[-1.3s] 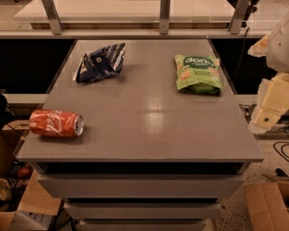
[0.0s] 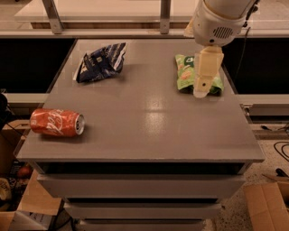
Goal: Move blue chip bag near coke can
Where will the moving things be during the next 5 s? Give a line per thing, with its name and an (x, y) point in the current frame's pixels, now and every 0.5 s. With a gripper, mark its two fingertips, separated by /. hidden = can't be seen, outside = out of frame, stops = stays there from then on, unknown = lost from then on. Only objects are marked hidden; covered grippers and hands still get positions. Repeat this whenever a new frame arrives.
blue chip bag: (100, 64) (100, 64) (100, 64) (100, 64) (100, 64) (100, 64) (100, 64) (100, 64) (101, 65) (102, 64) (102, 58)
robot gripper: (200, 95)/(197, 80) (168, 85)/(165, 72) (156, 80)/(152, 67) (149, 77)/(144, 65) (135, 73)/(131, 61) (122, 68)/(117, 57) (112, 67)/(107, 56) (109, 69)/(105, 59) (106, 69)/(104, 62) (105, 65)/(103, 61) (105, 57)/(103, 54)

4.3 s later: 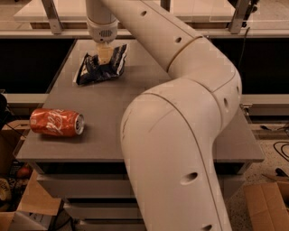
blue chip bag: (102, 66) (102, 60) (102, 54) (101, 51) (97, 56) (93, 63) (90, 72) (87, 78) (86, 82) (90, 90) (95, 96)
robot gripper: (105, 67)/(103, 64) (105, 60)/(103, 56) (104, 52)/(103, 49) (103, 48)/(102, 45) (100, 53)/(99, 49) (97, 60)/(95, 56) (94, 68)/(93, 64) (91, 74)/(90, 71) (89, 79)/(88, 76) (87, 87)/(86, 80) (85, 95)/(86, 81)

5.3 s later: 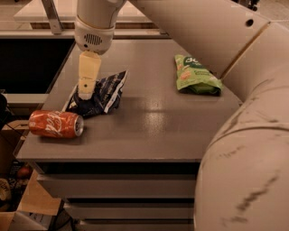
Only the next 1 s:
robot gripper: (85, 98)/(87, 80) (87, 99)/(89, 81) (91, 100)/(92, 82)

